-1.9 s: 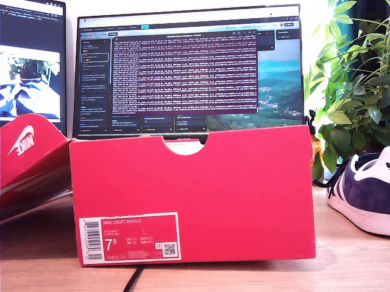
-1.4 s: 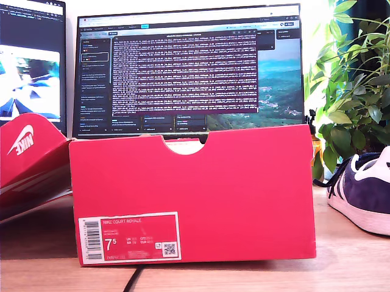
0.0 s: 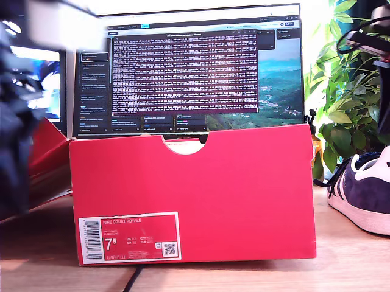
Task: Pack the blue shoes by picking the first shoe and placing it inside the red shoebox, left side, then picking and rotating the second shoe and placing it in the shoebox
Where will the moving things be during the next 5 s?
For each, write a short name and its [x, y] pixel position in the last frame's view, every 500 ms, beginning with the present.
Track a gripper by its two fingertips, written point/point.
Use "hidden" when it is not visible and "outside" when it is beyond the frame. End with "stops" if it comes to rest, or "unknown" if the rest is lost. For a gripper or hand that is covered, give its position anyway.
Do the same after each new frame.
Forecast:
blue sneaker with white stripes: [364, 192] [364, 192] [364, 192] [338, 149] [304, 96] [269, 83] [221, 85] [188, 119] [175, 153] [165, 163] [157, 170]
red Nike shoebox: [193, 197] [194, 197] [194, 197] [193, 195] [192, 193] [190, 191] [190, 191] [190, 191] [190, 191] [186, 186] [190, 192]
left gripper: [22, 214]/[27, 210] [44, 211]/[49, 207] [65, 207]/[71, 204] [69, 207]/[75, 204] stops
right gripper: [379, 135]/[389, 134] [364, 168]/[383, 162] [349, 201]/[377, 190] [314, 163]/[339, 154] [274, 106]/[292, 101] [236, 89]/[254, 90] [187, 87]/[205, 91] [155, 117]/[172, 124] [144, 147]/[161, 153] [134, 155]/[151, 162] [125, 154]/[166, 168]

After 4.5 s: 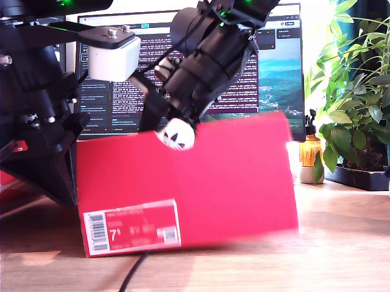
blue sneaker with white stripes: [165, 163] [157, 170] [152, 168] [153, 172] [154, 180] [155, 186] stops
left gripper: [71, 207]/[77, 204] [70, 207]/[76, 204] [69, 208]/[76, 205] [70, 208]/[76, 205] [70, 208]/[76, 205] [71, 209]/[77, 206] [73, 211]/[79, 208] [74, 212]/[80, 209] [76, 214]/[82, 210] [78, 216]/[84, 213] [79, 216]/[85, 213]
right gripper: [134, 155]/[151, 162] [125, 154]/[166, 168] [116, 127]/[158, 137] [164, 104]/[208, 116] [227, 85]/[275, 98] [289, 76]/[335, 89] [348, 104]/[369, 111] [384, 122]/[389, 124] outside outside outside

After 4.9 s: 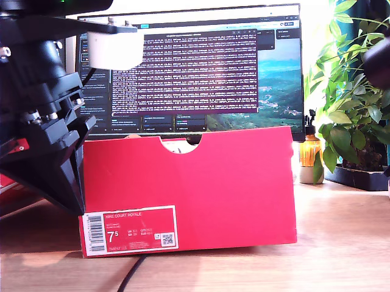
blue sneaker with white stripes: hidden [388, 176] [363, 174] [337, 108] [311, 43] [279, 57] [247, 71] [222, 90] [224, 124] [227, 158] hidden
right gripper: outside outside outside outside [369, 35]/[375, 30] [319, 49]/[325, 47] [268, 63]/[275, 63] [227, 81]/[235, 84] [224, 117]/[231, 119] [221, 153]/[228, 155] [222, 164]/[229, 164]

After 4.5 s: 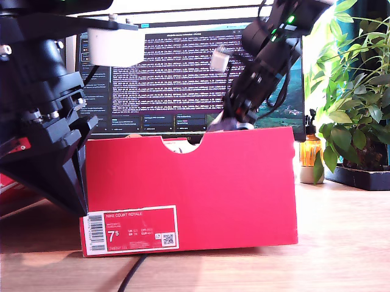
left gripper: [82, 217]/[88, 214] [82, 217]/[88, 214] [82, 217]/[88, 214] [82, 217]/[88, 214] [78, 219]/[84, 216] [72, 223]/[78, 219] [56, 228]/[62, 224] [48, 126]/[54, 123] [54, 67]/[59, 64] outside outside
right gripper: [221, 153]/[228, 155] [222, 164]/[229, 164] [224, 176]/[231, 174] [233, 174]/[240, 171] [242, 147]/[247, 144] [247, 109]/[251, 106] [264, 80]/[268, 78] [289, 82]/[294, 81] [331, 94]/[336, 94] outside outside

